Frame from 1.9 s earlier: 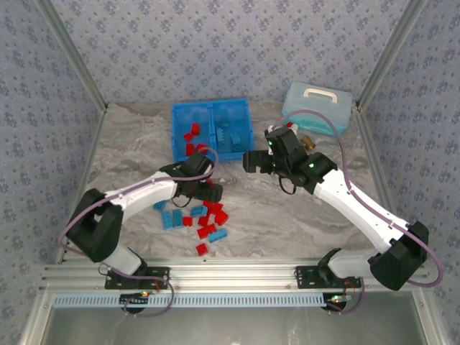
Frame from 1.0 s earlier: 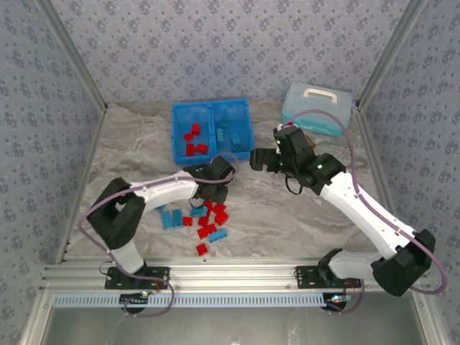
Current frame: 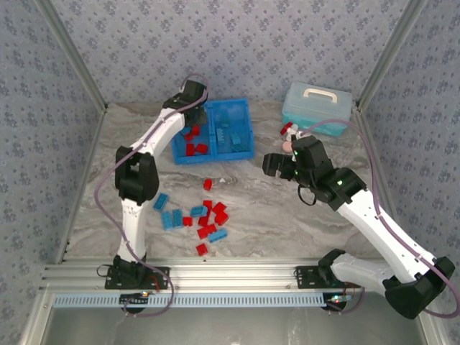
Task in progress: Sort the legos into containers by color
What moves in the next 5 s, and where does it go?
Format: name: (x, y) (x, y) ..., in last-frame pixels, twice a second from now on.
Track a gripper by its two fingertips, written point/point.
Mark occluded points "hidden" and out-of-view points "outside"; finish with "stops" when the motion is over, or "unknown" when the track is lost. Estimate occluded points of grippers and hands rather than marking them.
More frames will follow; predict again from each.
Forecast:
red lego brick: (208, 184) (208, 184) (208, 184) hidden hidden hidden hidden (198, 140) stops
robot's left gripper: (191, 120)/(199, 118) (191, 120)/(202, 119) (192, 162)/(207, 163) (201, 184)/(215, 187) (205, 179)/(211, 180) (188, 121)/(194, 122) (187, 130)/(196, 130) (178, 126)/(192, 127) (161, 160)/(184, 164) (160, 161)/(183, 164) (157, 159)/(181, 163)
robot's right gripper: (269, 160)/(296, 164) (272, 161)/(300, 164) (268, 158)/(295, 162) (267, 159)/(294, 163) (269, 160)/(296, 164) (269, 160)/(295, 164) (271, 161)/(298, 166) (245, 185)/(271, 179) (221, 219)/(239, 205) (216, 223)/(226, 215) (207, 188)/(216, 182)

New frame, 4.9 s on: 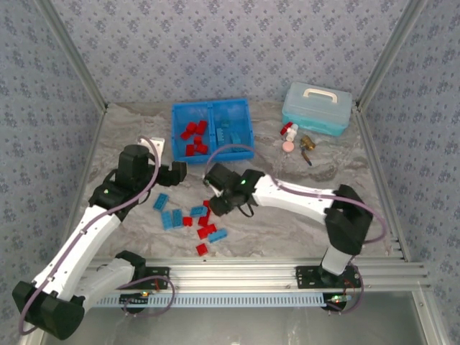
blue lego brick: (160, 201) (160, 201) (160, 201) (160, 201) (160, 201) (162, 202) (163, 199) hidden hidden hidden (229, 129)
robot's left gripper: (159, 160)/(182, 164) (143, 162)/(171, 165) (142, 172)/(170, 174) (140, 182)/(168, 180) (147, 196)/(172, 192) (155, 205)/(169, 203) (159, 190)/(166, 188) (195, 123)/(202, 122) (228, 117)/(234, 117) (226, 122)/(238, 122) (217, 121)/(232, 123)
robot's right gripper: (216, 207)/(224, 201) (171, 124)/(180, 120) (179, 138)/(187, 136) (175, 132)/(191, 128) (203, 129)/(228, 118) (224, 153)/(249, 144) (230, 152)/(257, 143) (243, 157)/(269, 150) (260, 162)/(287, 157) (265, 164)/(293, 160) (261, 162)/(288, 158)

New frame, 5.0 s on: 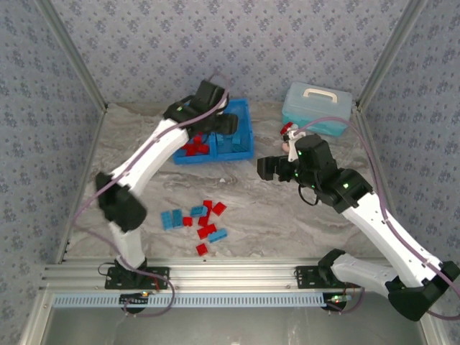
blue lego brick: (167, 220) (167, 220) (167, 220) (166, 221) (165, 224) hidden hidden hidden (231, 128) stops
robot's left gripper: (216, 122)/(232, 124) (162, 198)/(180, 195) (155, 223)/(169, 216) (159, 222)/(171, 216) (160, 220)/(166, 218) (193, 131)/(199, 130) (227, 112)/(232, 111) (225, 111)/(238, 111) (193, 133)/(208, 134) (170, 212)/(183, 212) (176, 213)/(189, 212)
robot's right gripper: (261, 162)/(288, 158) (254, 160)/(280, 158) (252, 162)/(277, 159) (252, 162)/(277, 159) (252, 162)/(277, 159) (255, 159)/(280, 158) (262, 161)/(288, 161) (262, 162)/(287, 162) (258, 160)/(283, 161) (250, 163)/(274, 163) (251, 162)/(275, 162)

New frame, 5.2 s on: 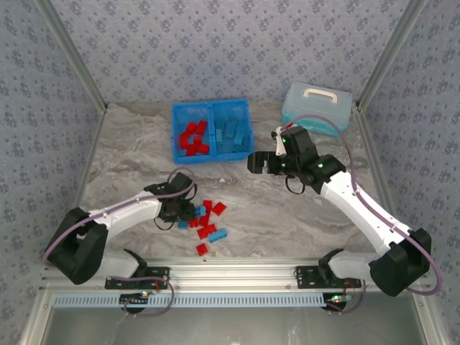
blue lego brick: (183, 219) hidden hidden hidden (225, 147) (225, 147) (225, 147) (225, 147) (225, 147) hidden hidden
robot's left gripper: (176, 216)/(189, 215) (176, 216)/(184, 215) (212, 132)/(219, 132) (229, 116)/(236, 116) (228, 114)/(241, 114) (193, 110)/(211, 114) (152, 166)/(180, 169) (152, 167)/(180, 167) (145, 165)/(174, 165) (143, 174)/(171, 173) (146, 179)/(174, 179)
robot's right gripper: (251, 162)/(275, 162) (251, 162)/(275, 162) (253, 159)/(278, 160) (261, 162)/(285, 163) (261, 165)/(286, 166) (229, 204)/(250, 189) (217, 215)/(232, 199) (219, 210)/(226, 202) (206, 151)/(216, 146) (187, 142)/(196, 138) (180, 137)/(195, 132)

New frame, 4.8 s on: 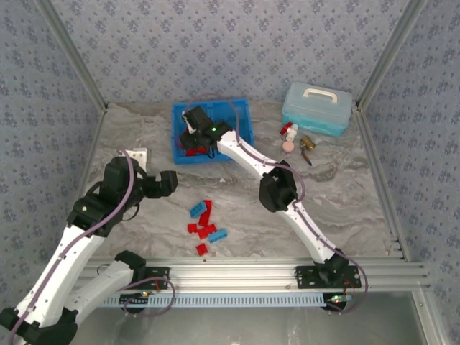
blue lego brick: (198, 209) (198, 209) (198, 209) (198, 209) (199, 209) hidden hidden (237, 124) stops
robot's left gripper: (144, 176)/(172, 175) (159, 184)/(184, 187) (183, 198)/(198, 216) (193, 201)/(203, 217) (198, 208)/(201, 213) (210, 146)/(215, 151) (232, 110)/(239, 110) (232, 116)/(244, 114) (223, 110)/(239, 110) (186, 190)/(202, 191) (200, 212)/(215, 214)
robot's right gripper: (186, 141)/(196, 138) (181, 127)/(197, 122) (232, 141)/(257, 130) (251, 152)/(277, 142) (262, 154)/(288, 147) (264, 152)/(291, 147) (272, 152)/(299, 151) (275, 156)/(302, 155) (271, 159)/(298, 159) (258, 169)/(284, 169) (256, 170)/(282, 171)

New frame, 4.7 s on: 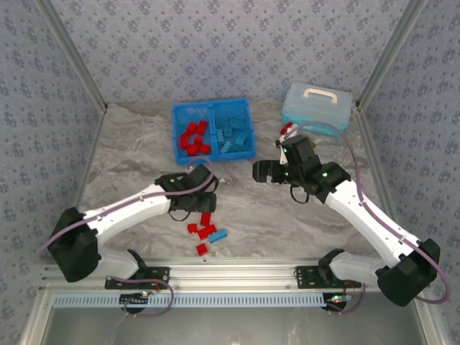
red lego brick: (206, 217) hidden hidden hidden (202, 126) (203, 126) (203, 126) (203, 126) hidden hidden hidden
robot's left gripper: (191, 202)/(209, 204) (204, 215)/(211, 216) (200, 163)/(207, 163) (191, 124)/(198, 123) (190, 119)/(203, 117) (194, 171)/(207, 172) (200, 200)/(215, 203) (205, 193)/(212, 195) (193, 133)/(202, 133) (194, 125)/(204, 124) (188, 127)/(200, 125)

